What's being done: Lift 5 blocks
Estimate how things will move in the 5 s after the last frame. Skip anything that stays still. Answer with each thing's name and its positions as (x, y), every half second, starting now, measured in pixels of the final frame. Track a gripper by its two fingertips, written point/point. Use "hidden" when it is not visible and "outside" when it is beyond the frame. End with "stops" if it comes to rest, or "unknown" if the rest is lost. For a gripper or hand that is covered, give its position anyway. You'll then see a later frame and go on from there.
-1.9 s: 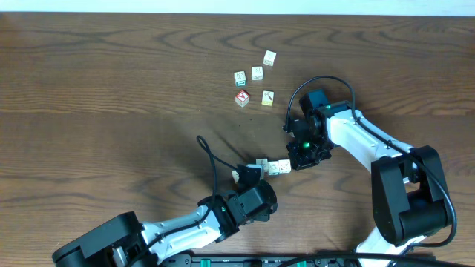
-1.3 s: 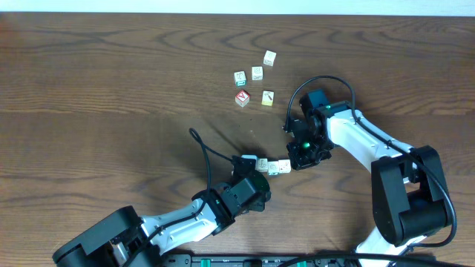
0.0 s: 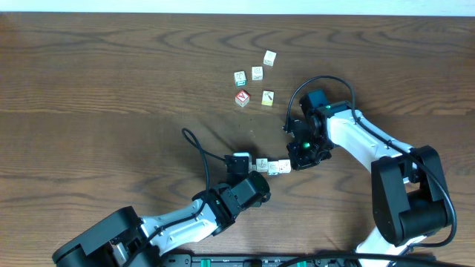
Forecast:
robot's left gripper: (261, 179)/(262, 180) (257, 175)/(258, 175) (257, 173)/(258, 173) (261, 172)/(262, 172) (263, 175)/(264, 175) (258, 184)/(259, 184) (252, 181)/(253, 181) (245, 172)/(246, 172) (248, 175)/(249, 175) (225, 189)/(227, 189) (222, 166)/(223, 166)

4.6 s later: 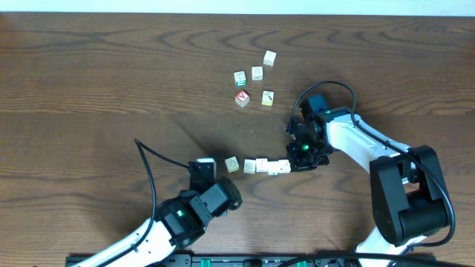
robot's left gripper: (221, 185)/(222, 185) (224, 168)/(225, 168) (231, 163)/(232, 163) (237, 162)/(238, 162) (239, 162)/(240, 162) (237, 164)/(238, 165) (237, 164)/(238, 164) (237, 164)/(238, 164) (230, 164)/(231, 164) stops
robot's right gripper: (292, 170)/(292, 170) (291, 170)/(291, 170) (289, 166)/(289, 166) (288, 164)/(288, 164) (288, 163)/(288, 163) (288, 164)/(288, 164) (292, 167)/(292, 167) (298, 187)/(298, 187) (280, 190)/(280, 190) (273, 184)/(273, 184) (271, 184)/(271, 184)

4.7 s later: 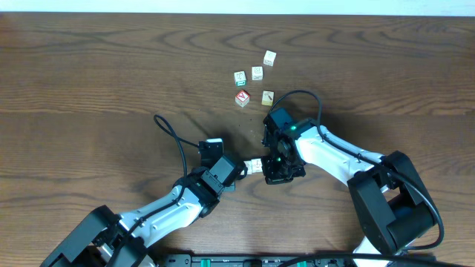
robot's left gripper: (228, 163)/(229, 163) (227, 163)/(229, 163) (228, 163)/(229, 163) (228, 163)/(229, 163) (227, 164)/(229, 163) (227, 164)/(229, 163) (227, 164)/(229, 163) (227, 164)/(229, 163) (227, 164)/(228, 164) (225, 164)/(226, 164) (226, 149)/(227, 149)
robot's right gripper: (271, 183)/(271, 183) (272, 185)/(272, 185) (269, 181)/(269, 181) (280, 189)/(280, 189) (281, 184)/(281, 184) (280, 180)/(280, 180) (280, 179)/(280, 179) (279, 178)/(279, 178) (291, 189)/(291, 189) (308, 173)/(308, 173) (314, 166)/(314, 166)

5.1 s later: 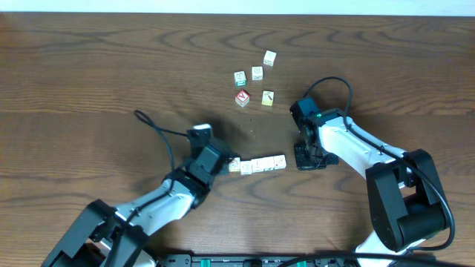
robot's left gripper: (219, 143)/(220, 143) (216, 125)/(217, 125) (234, 126)/(235, 126) (245, 136)/(246, 136) (244, 138)/(246, 138) (244, 139)/(245, 139) (243, 141)/(244, 141) (245, 142)/(245, 142) (246, 144)/(247, 144) stops

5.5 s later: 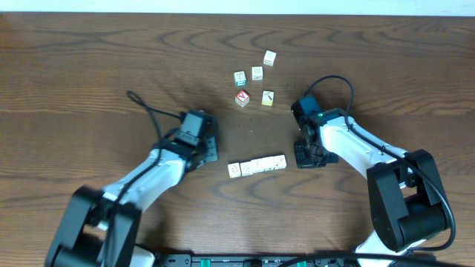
robot's left gripper: (214, 139)/(215, 139) (219, 160)/(220, 160) (224, 161)/(225, 161) (227, 165)/(228, 165) (230, 165)/(232, 165) (231, 163)/(232, 163) (233, 162)/(234, 162) stops
robot's right gripper: (313, 164)/(313, 164) (304, 162)/(304, 162) (289, 164)/(289, 164) (284, 165)/(284, 165) (284, 165)/(284, 165) (284, 165)/(284, 165) (284, 165)/(284, 165) (283, 164)/(283, 164) stops

